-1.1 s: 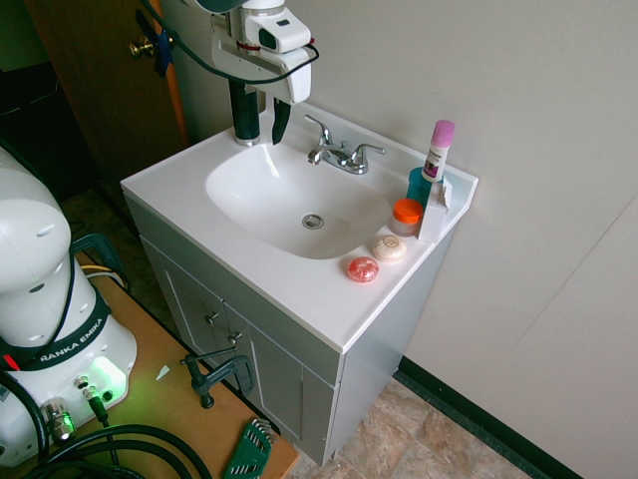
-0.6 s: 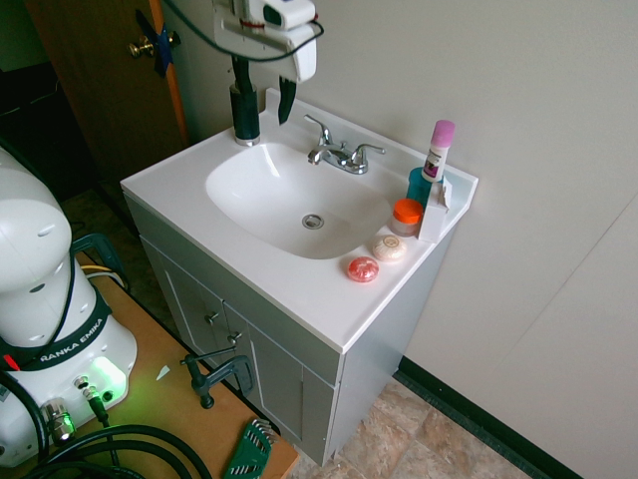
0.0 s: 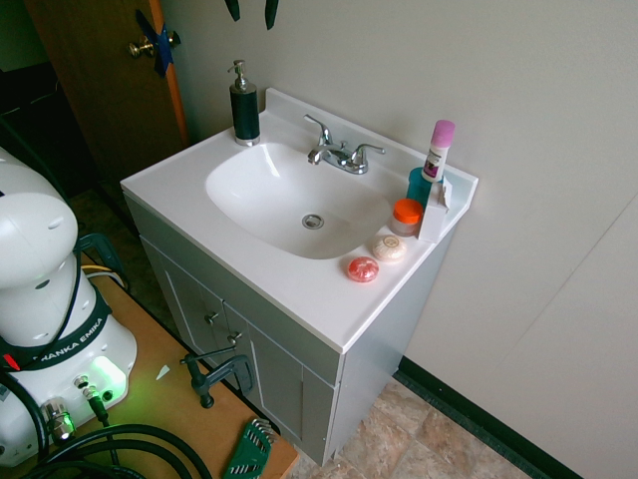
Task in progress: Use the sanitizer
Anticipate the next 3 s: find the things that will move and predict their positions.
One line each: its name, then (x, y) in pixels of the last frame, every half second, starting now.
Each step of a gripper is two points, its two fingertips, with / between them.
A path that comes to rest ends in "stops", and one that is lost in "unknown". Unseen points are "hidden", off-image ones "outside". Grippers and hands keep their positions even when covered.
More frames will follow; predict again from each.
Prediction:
robot gripper: (236, 21)/(269, 29) (236, 34)/(258, 40) (236, 47)/(248, 50) (236, 59)/(239, 60) (235, 66)/(238, 67) (234, 57)/(237, 58) (233, 40)/(236, 41)

